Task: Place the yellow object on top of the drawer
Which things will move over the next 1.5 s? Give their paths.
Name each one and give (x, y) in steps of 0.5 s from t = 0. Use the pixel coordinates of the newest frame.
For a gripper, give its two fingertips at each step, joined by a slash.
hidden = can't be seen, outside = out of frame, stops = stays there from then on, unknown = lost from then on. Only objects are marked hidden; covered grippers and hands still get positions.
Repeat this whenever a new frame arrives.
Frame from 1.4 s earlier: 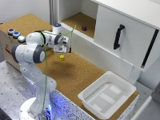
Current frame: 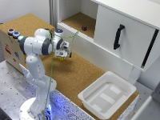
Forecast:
yellow cube: (62, 58) (62, 58) (61, 54) (58, 46)
robot gripper: (56, 58)/(65, 59) (59, 57)/(65, 58) (59, 54)/(64, 54) (56, 46)/(60, 46)

